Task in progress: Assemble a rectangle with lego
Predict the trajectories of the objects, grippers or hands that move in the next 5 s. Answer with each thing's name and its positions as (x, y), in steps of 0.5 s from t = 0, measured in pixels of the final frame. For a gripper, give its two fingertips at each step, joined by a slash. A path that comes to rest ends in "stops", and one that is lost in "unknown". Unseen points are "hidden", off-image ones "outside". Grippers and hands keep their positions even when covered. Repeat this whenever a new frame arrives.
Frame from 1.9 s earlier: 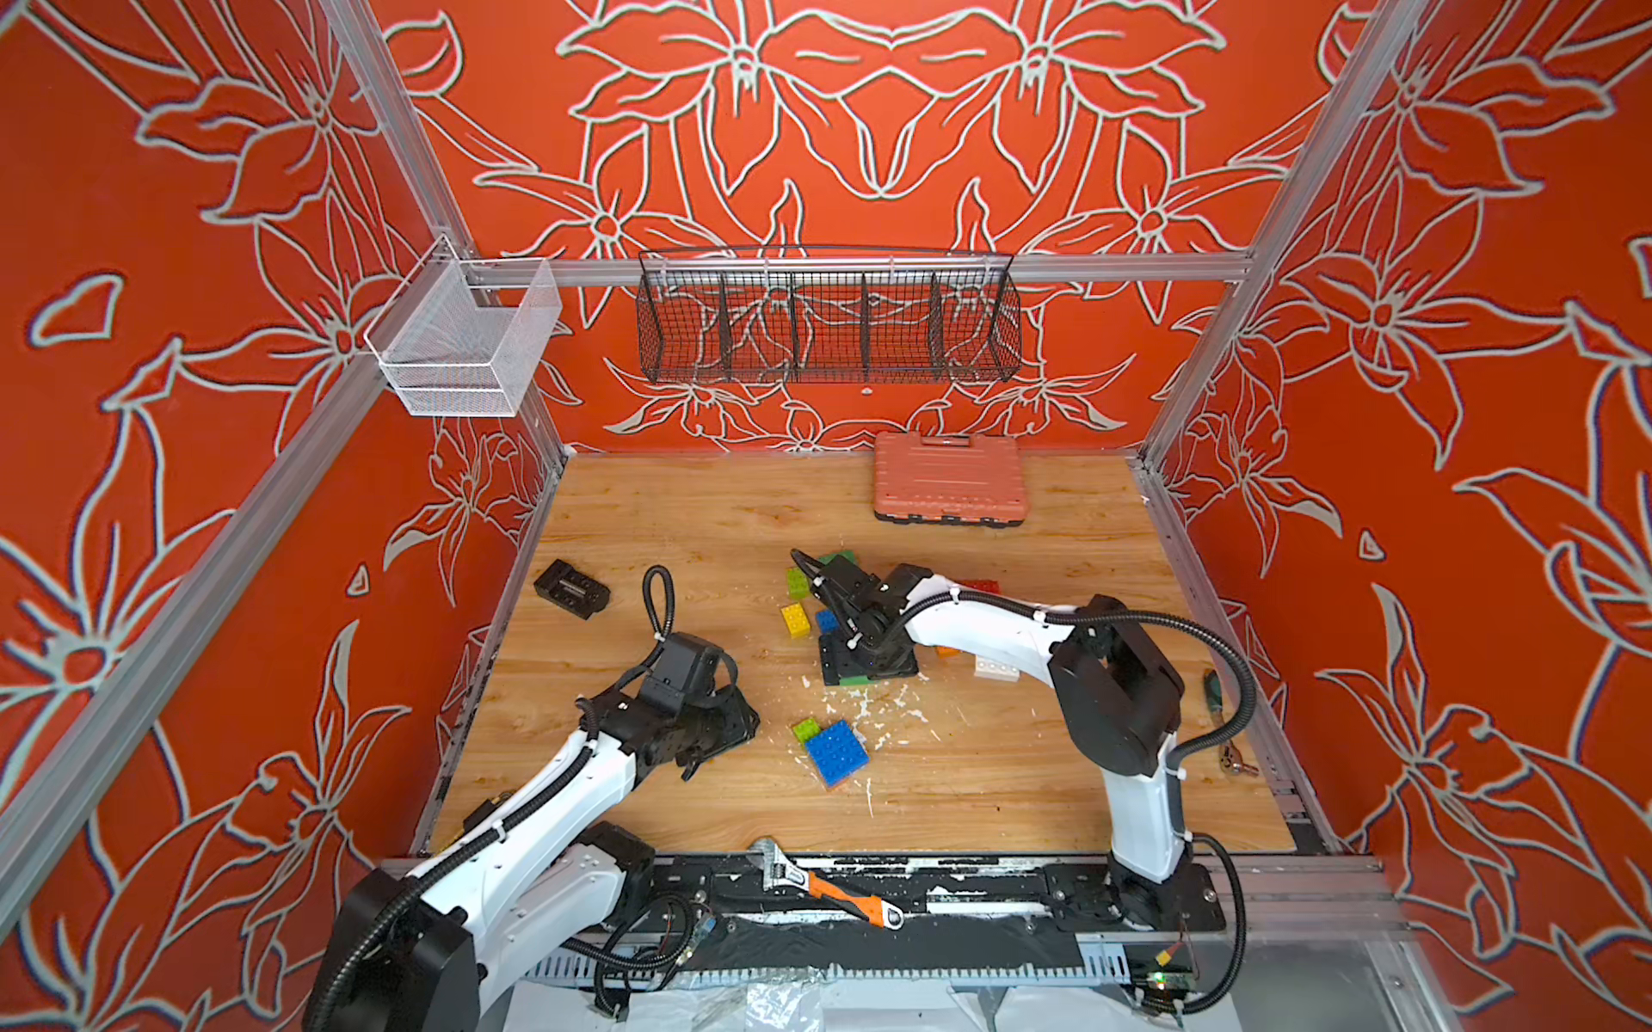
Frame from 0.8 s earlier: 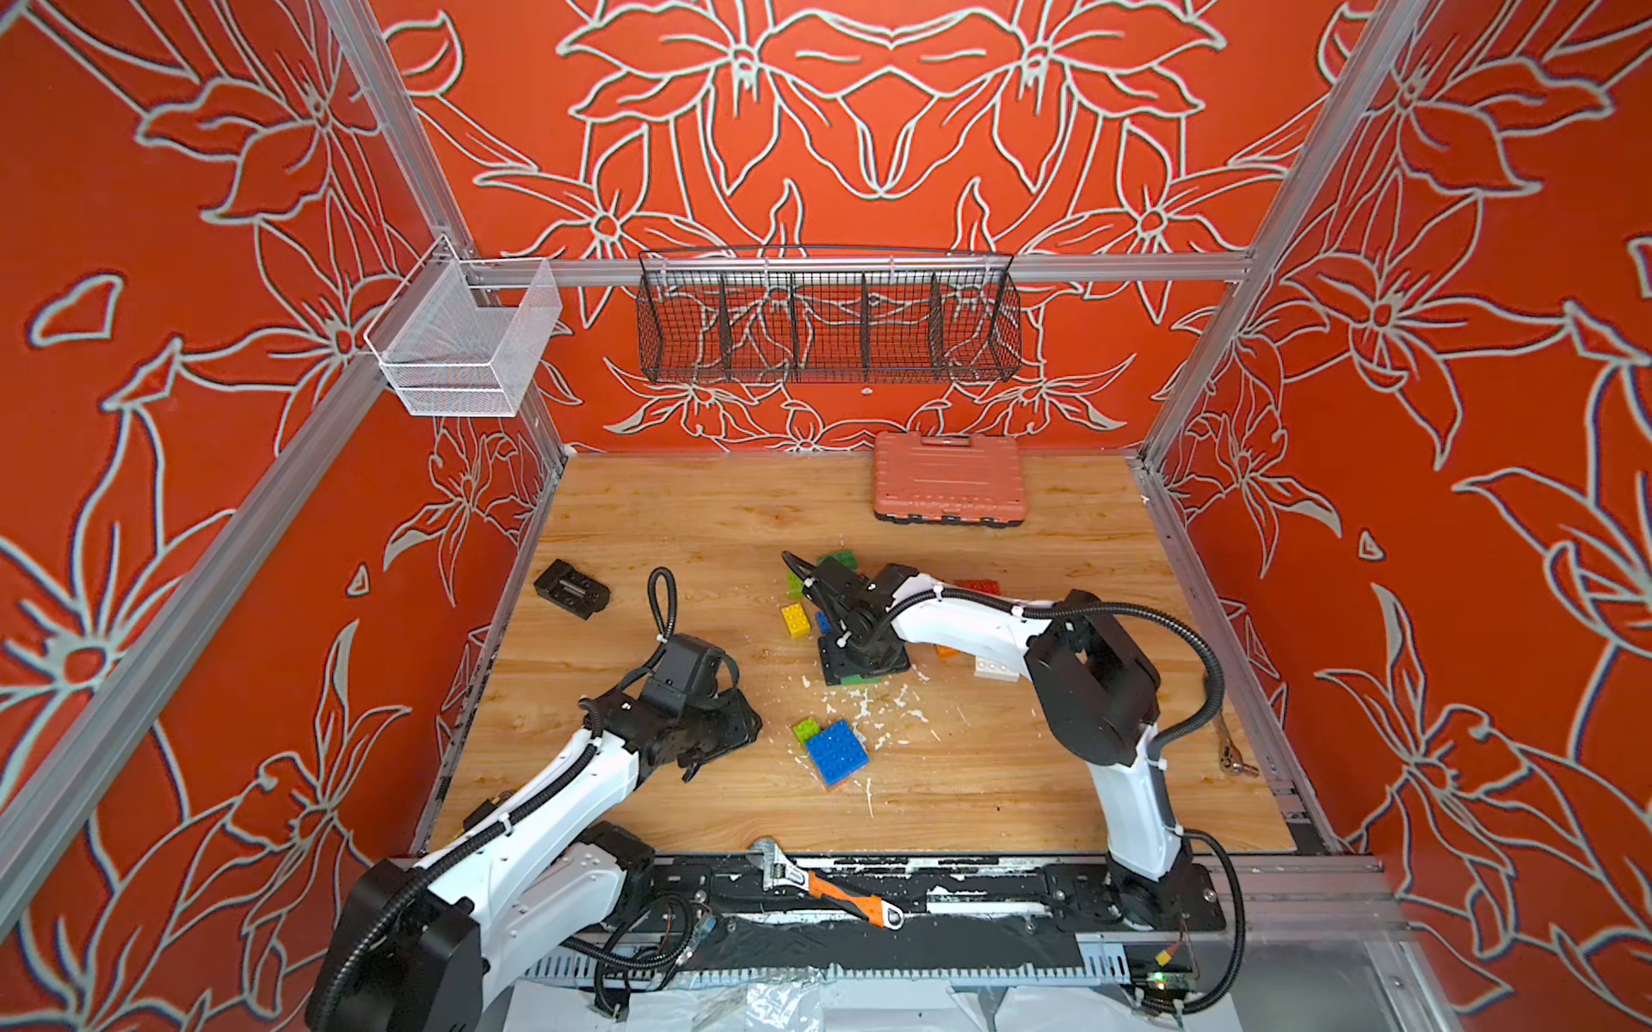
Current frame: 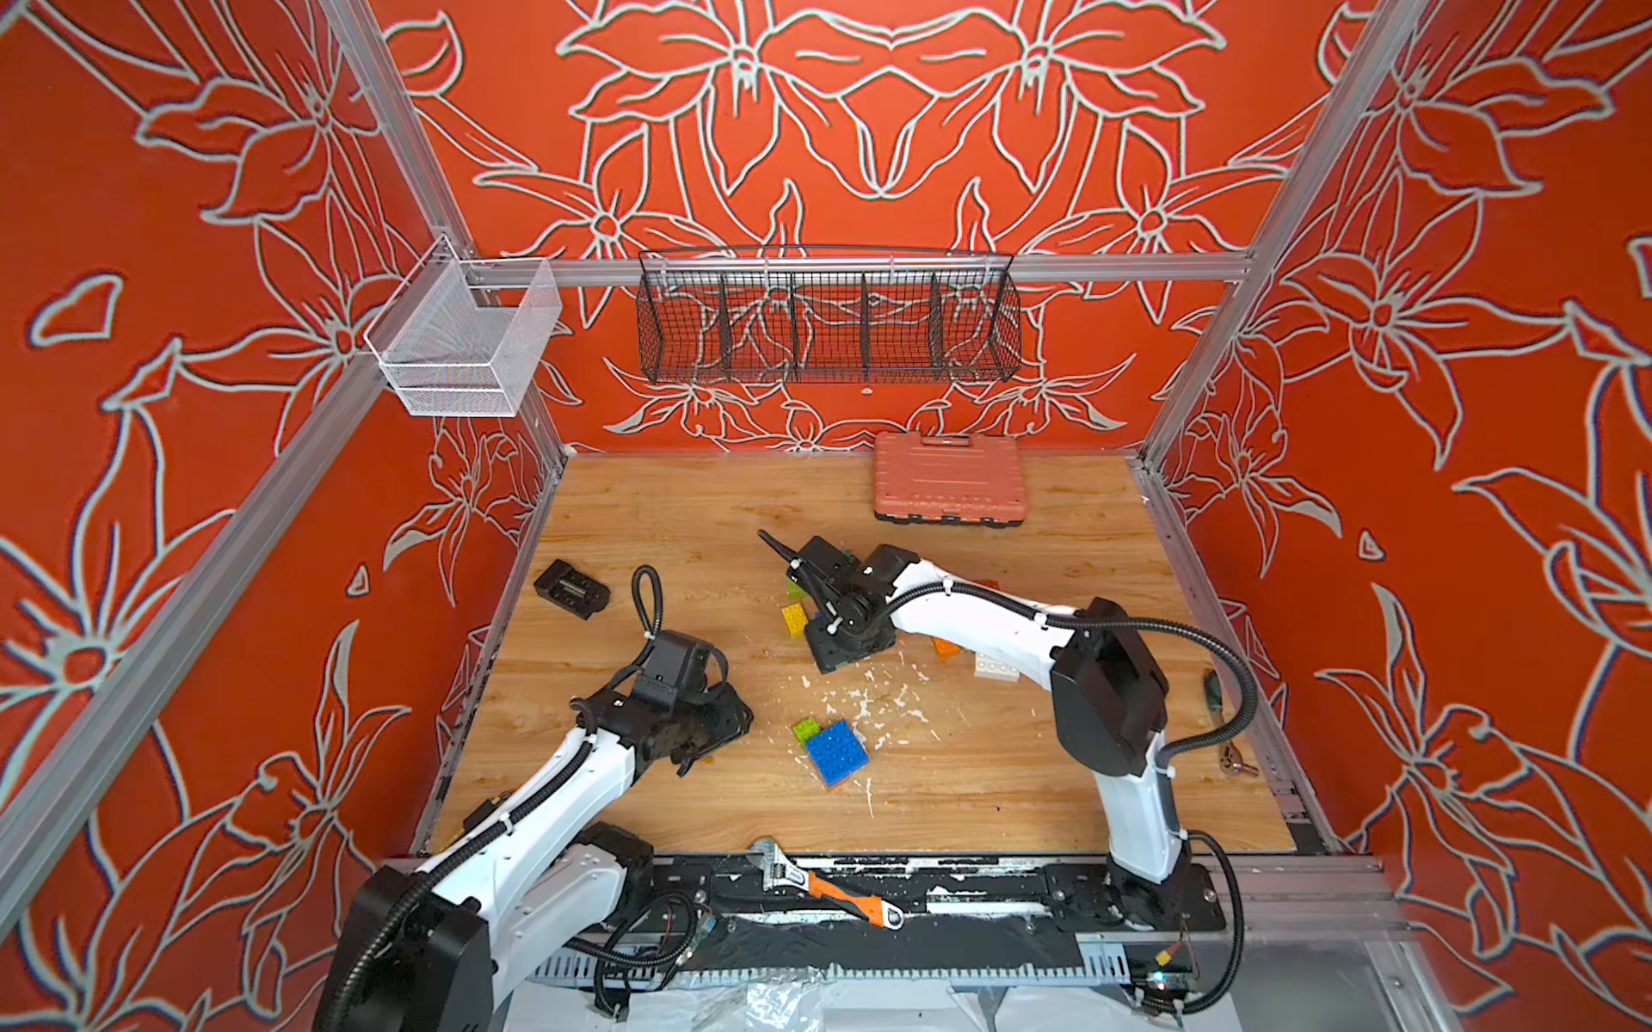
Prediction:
left gripper: (731, 743)/(751, 720) (713, 733)/(733, 709) (713, 730)/(733, 707) (713, 730)/(733, 707) (713, 730)/(733, 707) (713, 731)/(733, 708) (713, 733)/(733, 709) (713, 735)/(735, 712) (711, 734)/(734, 710) (728, 756)/(755, 737) (759, 757)/(788, 744)
right gripper: (829, 668)/(872, 653) (792, 722)/(831, 702) (803, 733)/(842, 715) (801, 734)/(842, 716) (800, 735)/(842, 717) (800, 736)/(842, 718) (798, 740)/(842, 720) (798, 740)/(842, 720) (794, 739)/(842, 718) (842, 681)/(857, 657) (887, 644)/(878, 618)

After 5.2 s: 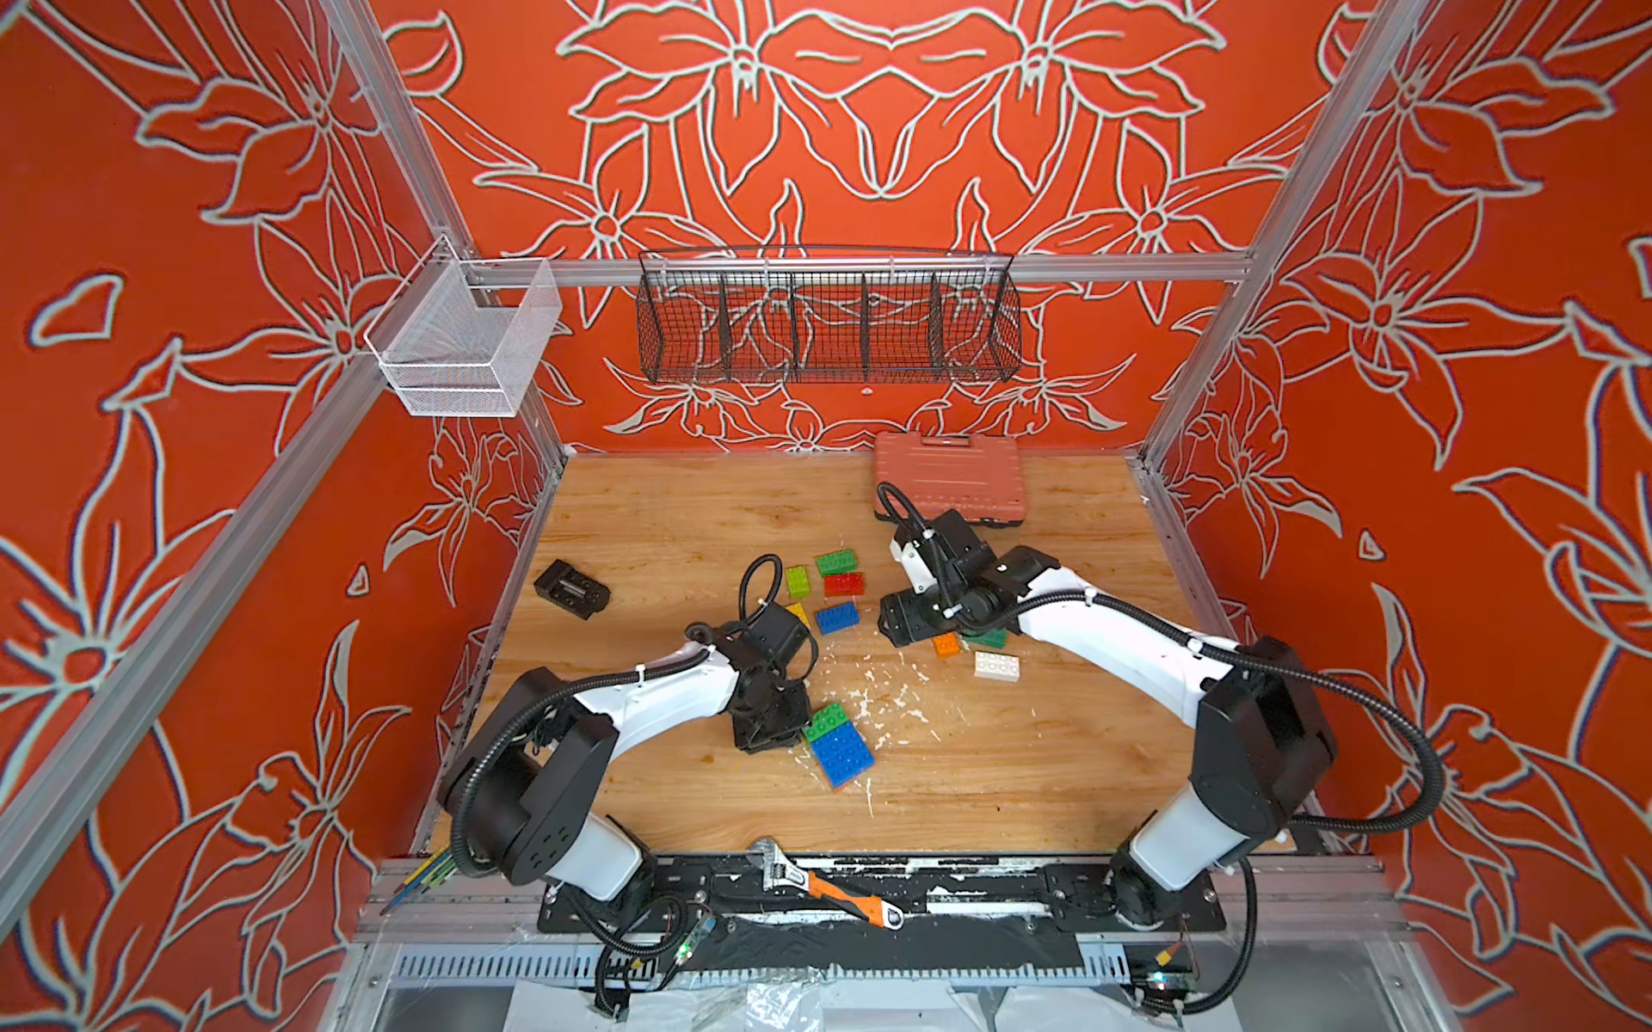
orange lego brick: (945, 642) (945, 642) (945, 642) (945, 642) (945, 642) (945, 642) (945, 642) (945, 642) (945, 642) (919, 666) (907, 675)
left gripper: (772, 748)/(800, 735) (787, 730)/(816, 720) (790, 725)/(818, 717) (783, 678)/(816, 670) (830, 635)/(861, 627) (899, 623)/(930, 619) (921, 627)/(953, 624) (930, 633)/(960, 631) (932, 640)/(960, 640) (906, 662)/(934, 664) (894, 670)/(923, 672)
right gripper: (896, 645)/(885, 619) (901, 648)/(888, 622) (901, 648)/(888, 622) (933, 633)/(922, 609) (956, 596)/(948, 575) (993, 596)/(988, 574) (1007, 595)/(1002, 571) (1012, 591)/(1007, 568) (1012, 591)/(1007, 568) (1003, 593)/(998, 569) (995, 596)/(990, 573)

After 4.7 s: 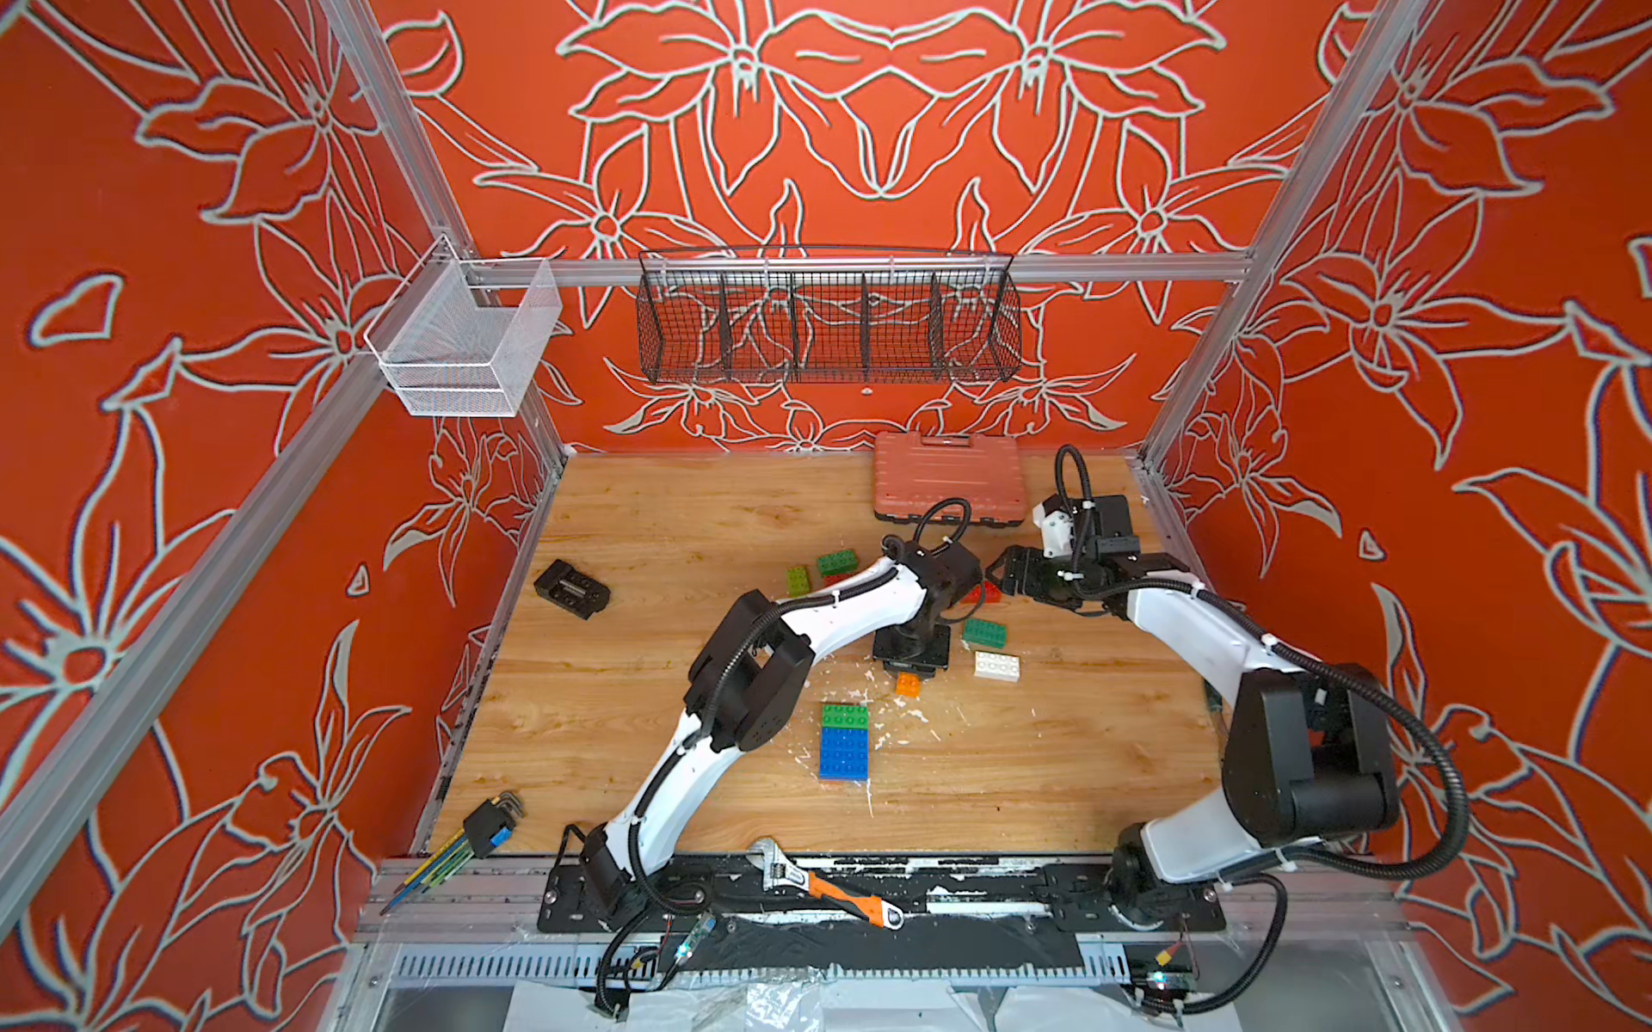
small red lego brick: hidden (937, 593) (938, 594) (939, 595) (939, 596) (939, 597) (932, 603) (911, 621) (908, 632) stops
left gripper: (896, 671)/(924, 673) (894, 669)/(922, 671) (902, 645)/(931, 646) (913, 617)/(943, 616) (924, 588)/(955, 586) (923, 596)/(952, 595) (917, 604)/(945, 605) (898, 618)/(926, 621) (896, 625)/(924, 627) (893, 630)/(921, 633) (895, 638)/(924, 641)
right gripper: (999, 593)/(994, 570) (992, 598)/(987, 574) (993, 601)/(988, 577) (994, 604)/(991, 579) (996, 606)/(994, 580) (997, 610)/(995, 584) (999, 612)/(997, 587) (1000, 621)/(997, 595) (991, 640)/(986, 615) stops

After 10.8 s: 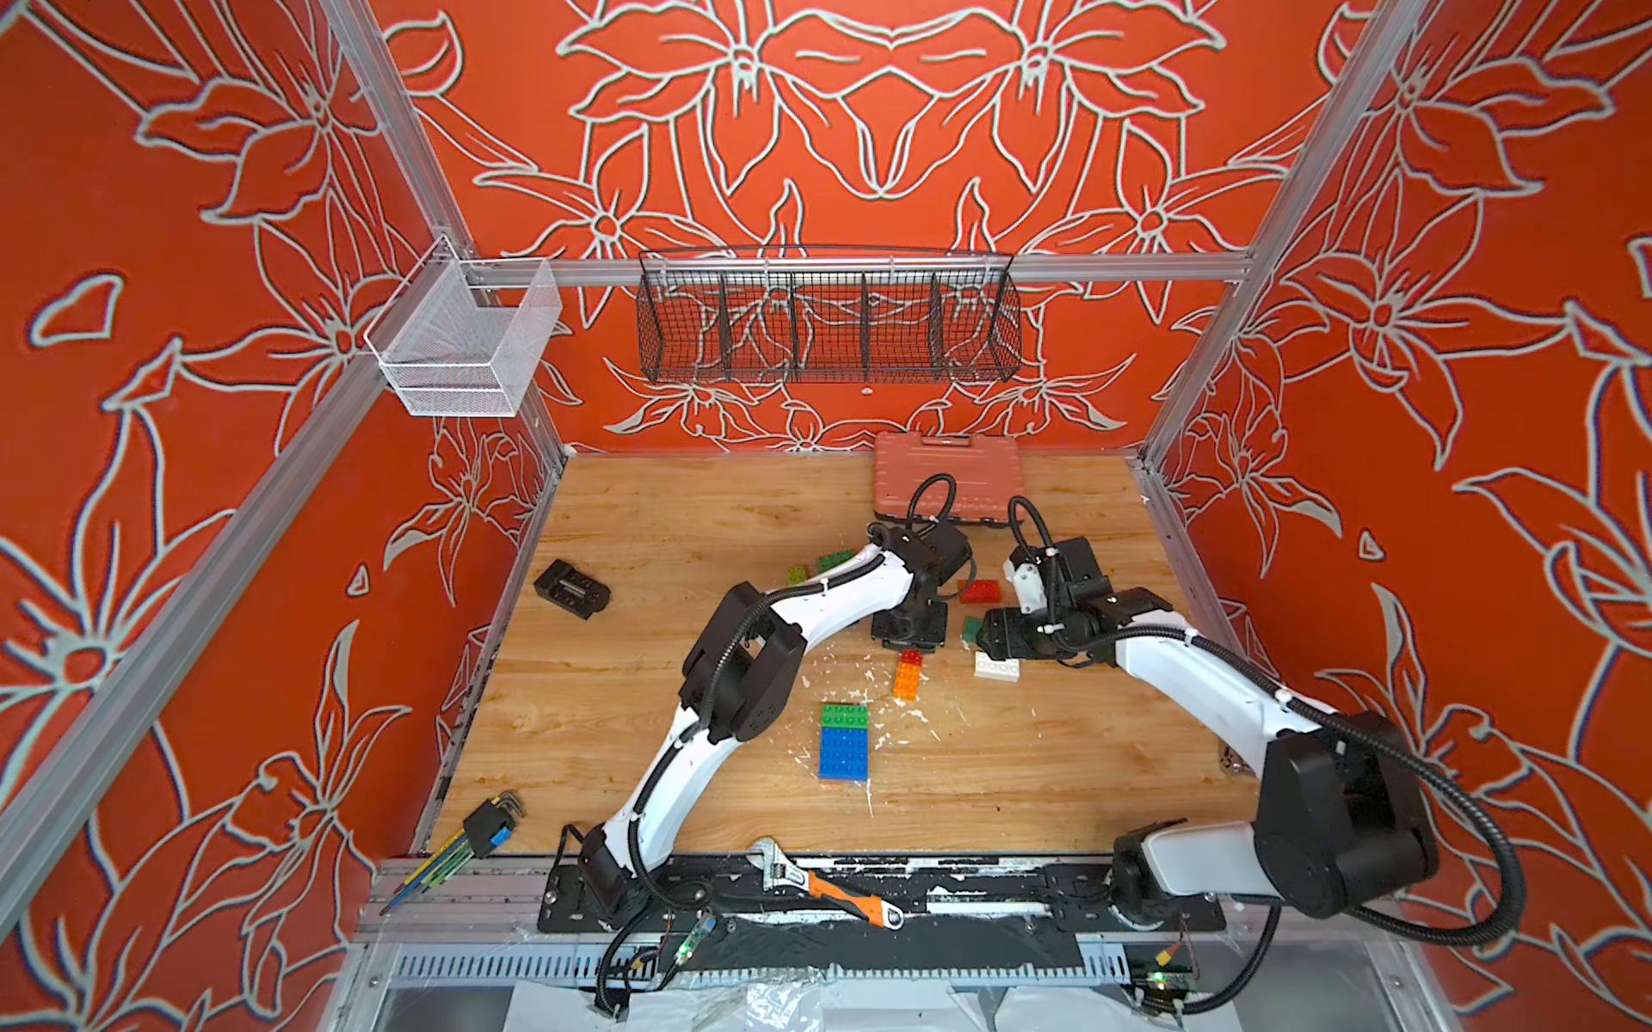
left gripper: (898, 648)/(927, 648) (894, 648)/(931, 648) (855, 611)/(892, 611) (823, 588)/(858, 588) (800, 589)/(834, 589) (799, 592)/(833, 592) (794, 599)/(829, 599) (788, 605)/(824, 605) stops
right gripper: (989, 655)/(981, 630) (989, 655)/(981, 630) (980, 617)/(969, 597) (970, 574)/(951, 559) (990, 582)/(965, 571) (993, 596)/(963, 584) stops

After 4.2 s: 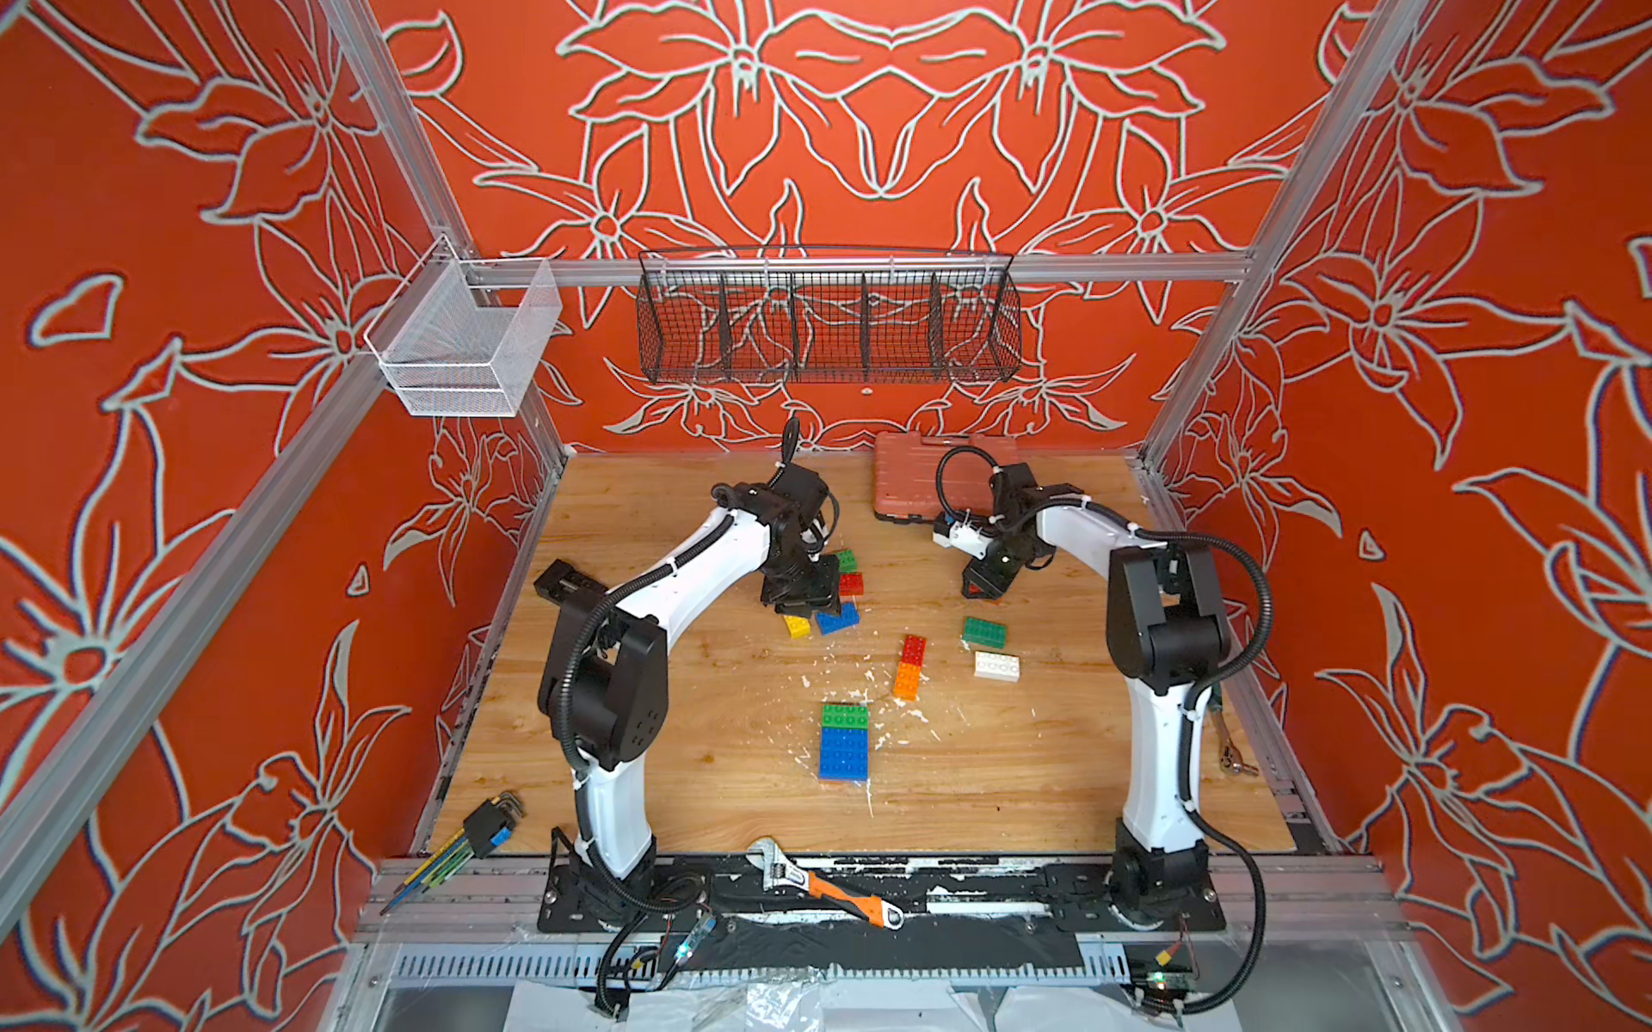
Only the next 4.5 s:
left gripper: (787, 614)/(823, 614) (785, 617)/(821, 617) (783, 617)/(819, 617) (767, 621)/(803, 620) (725, 630)/(761, 623) stops
right gripper: (994, 599)/(965, 586) (994, 599)/(968, 586) (993, 591)/(964, 579) (973, 587)/(942, 577) (951, 645)/(917, 637) (943, 656)/(909, 648) stops

